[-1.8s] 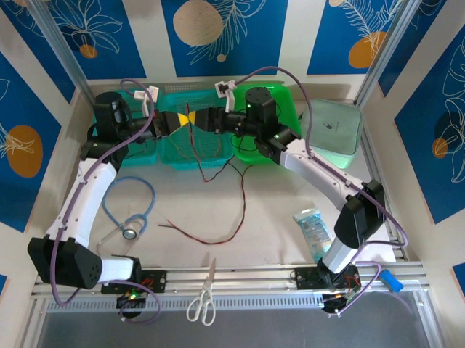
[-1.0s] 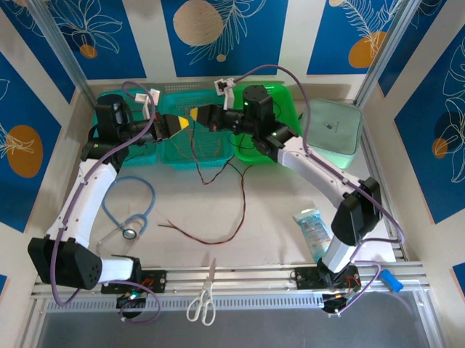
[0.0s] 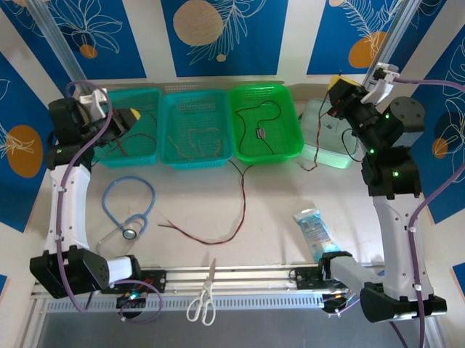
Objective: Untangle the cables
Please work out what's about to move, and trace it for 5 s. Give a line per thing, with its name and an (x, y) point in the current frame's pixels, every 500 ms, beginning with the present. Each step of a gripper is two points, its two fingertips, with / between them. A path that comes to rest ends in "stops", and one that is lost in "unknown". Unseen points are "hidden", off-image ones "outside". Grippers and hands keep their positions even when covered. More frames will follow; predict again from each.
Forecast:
red wire: (318, 139) (275, 145) (250, 149) (246, 151) (246, 151) (246, 151) (246, 151) (247, 150) (240, 140) (225, 121) (211, 103)
black wire: (318, 136) (276, 142) (251, 146) (246, 148) (246, 147) (247, 147) (247, 147) (248, 147) (253, 137) (260, 120) (268, 102)
robot's left gripper: (138, 115)/(139, 115) (201, 111)/(206, 111) (241, 112)/(247, 118) (246, 109)/(252, 114) (251, 112)/(253, 114) (250, 112)/(253, 113) (251, 111)/(252, 112) (251, 110)/(252, 111) (251, 110)/(251, 110) (237, 105)/(237, 105) (164, 83)/(165, 83)
robot's right gripper: (336, 78)/(337, 78) (281, 89)/(281, 89) (259, 96)/(259, 96) (252, 99)/(252, 99) (252, 99)/(253, 99) (255, 97)/(255, 97) (255, 97)/(255, 97) (255, 97)/(255, 97) (255, 97)/(255, 97) (284, 94)/(284, 94) (337, 83)/(337, 83)

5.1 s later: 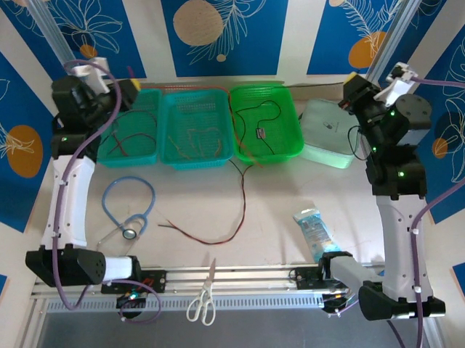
red wire: (207, 98) (149, 100) (92, 102) (96, 90) (135, 102) (141, 122) (139, 131) (138, 131) (139, 136) stops
black wire: (270, 98) (339, 107) (407, 116) (345, 112) (319, 104) (302, 98) (293, 91) (290, 87) (288, 82) (287, 76) (279, 72)
robot's left gripper: (136, 83)/(136, 83) (64, 83)/(64, 83) (29, 56)/(29, 56) (20, 2)/(20, 2) (103, 65)/(103, 64) (111, 105)/(111, 105) (109, 126)/(109, 126) (99, 121)/(99, 121) (125, 138)/(130, 130) (116, 124)/(127, 112) (139, 124)/(151, 113)
robot's right gripper: (355, 75)/(355, 75) (411, 66)/(412, 66) (445, 60)/(445, 60) (406, 42)/(406, 42) (353, 28)/(353, 28) (347, 18)/(347, 18) (331, 14)/(331, 14) (326, 10)/(326, 10) outside outside outside

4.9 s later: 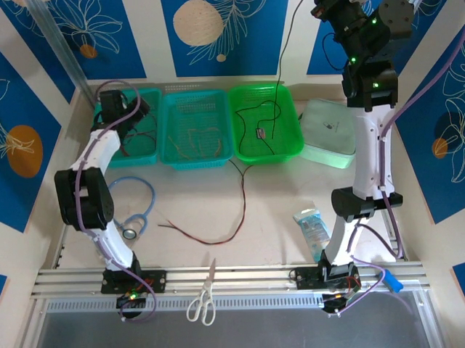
black wire: (282, 67) (268, 94) (270, 128) (262, 134) (258, 135) stops
robot's left gripper: (131, 118)/(143, 106) (145, 124)/(159, 115) (151, 126)/(165, 117) (155, 128)/(170, 120) (158, 133)/(174, 126) (160, 145)/(175, 137) (146, 179)/(160, 168) (143, 192)/(157, 181) (139, 193)/(152, 180) (137, 191)/(149, 179) (137, 185)/(149, 173)
robot's right gripper: outside (290, 36)/(291, 36) (282, 109)/(282, 109) (274, 143)/(274, 143) (269, 132)/(279, 134) (257, 125)/(267, 125) (215, 198)/(222, 192) (191, 228)/(194, 223) (176, 231)/(178, 227) (178, 232)/(179, 228) (184, 226)/(184, 226)

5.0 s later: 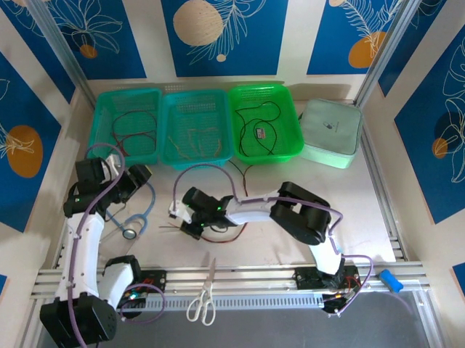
red wire: (226, 220) (227, 199) (230, 185) (233, 173) (233, 169) (232, 168) (232, 170) (232, 172) (235, 163) (231, 134) (208, 118)
black wire: (223, 218) (225, 198) (227, 182) (229, 168) (230, 164) (230, 163) (231, 165) (231, 167) (239, 155) (254, 125) (276, 107)
robot's left gripper: (137, 186)/(149, 173) (155, 156)/(164, 146) (175, 141)/(183, 134) (208, 137)/(212, 132) (216, 132)/(217, 128) (216, 131)/(217, 128) (217, 128)/(218, 126) (218, 126)/(218, 126) (213, 130)/(213, 130) (186, 95)/(187, 95) (156, 93)/(156, 93)
robot's right gripper: (183, 227)/(183, 226) (198, 179)/(199, 179) (220, 151)/(220, 151) (218, 138)/(218, 138) (219, 134)/(219, 134) (218, 134)/(218, 134) (217, 137)/(217, 137) (218, 138)/(218, 138) (237, 133)/(237, 133) (284, 103)/(284, 103) (322, 91)/(322, 91)

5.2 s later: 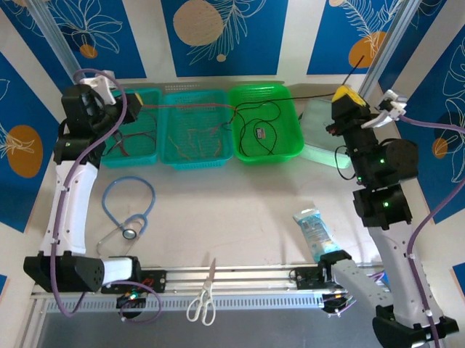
red wire: (201, 113) (183, 123) (131, 154) (124, 146) (121, 132) (121, 141) (127, 153) (129, 156) (131, 157) (125, 141) (111, 110)
black wire: (283, 101) (302, 112) (373, 120) (361, 140) (296, 86) (286, 66) (277, 99) (276, 127) (269, 135) (266, 133) (265, 133)
robot's left gripper: (137, 98)/(138, 98) (96, 108)/(96, 108) (80, 112)/(80, 112) (76, 93)/(77, 92) (64, 68)/(64, 67) (71, 78)/(71, 78) (83, 98)/(83, 98) (88, 104)/(88, 104) (93, 106)/(93, 106) (85, 93)/(85, 93) (47, 26)/(47, 26)
robot's right gripper: (344, 88)/(344, 88) (376, 91)/(376, 92) (413, 103)/(414, 103) (401, 76)/(401, 76) (337, 22)/(337, 22) outside (289, 36)/(290, 37) (271, 116)/(271, 116) (261, 129)/(263, 130) (265, 116)/(278, 120) (267, 99)/(284, 105)

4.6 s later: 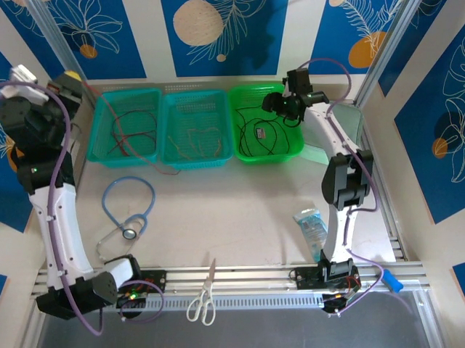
red wire: (124, 136) (107, 101) (108, 85) (137, 105) (140, 123) (138, 130) (137, 135) (136, 139) stops
robot's left gripper: (75, 75)/(75, 75) (38, 8)/(38, 8) (48, 5)/(48, 4) (118, 75)/(119, 75) (115, 80)/(116, 79) (111, 90)/(111, 89) (121, 111)/(121, 110) (124, 133)/(124, 133) (109, 137)/(118, 133) (108, 119)/(131, 110) (134, 136)/(159, 134)
robot's right gripper: (267, 107)/(281, 111) (266, 101)/(283, 107) (267, 103)/(284, 109) (269, 105)/(287, 111) (271, 111)/(289, 117) (270, 115)/(288, 120) (271, 117)/(289, 122) (272, 117)/(290, 123) (272, 118)/(289, 123) (278, 116)/(298, 123) (294, 152)/(318, 156)

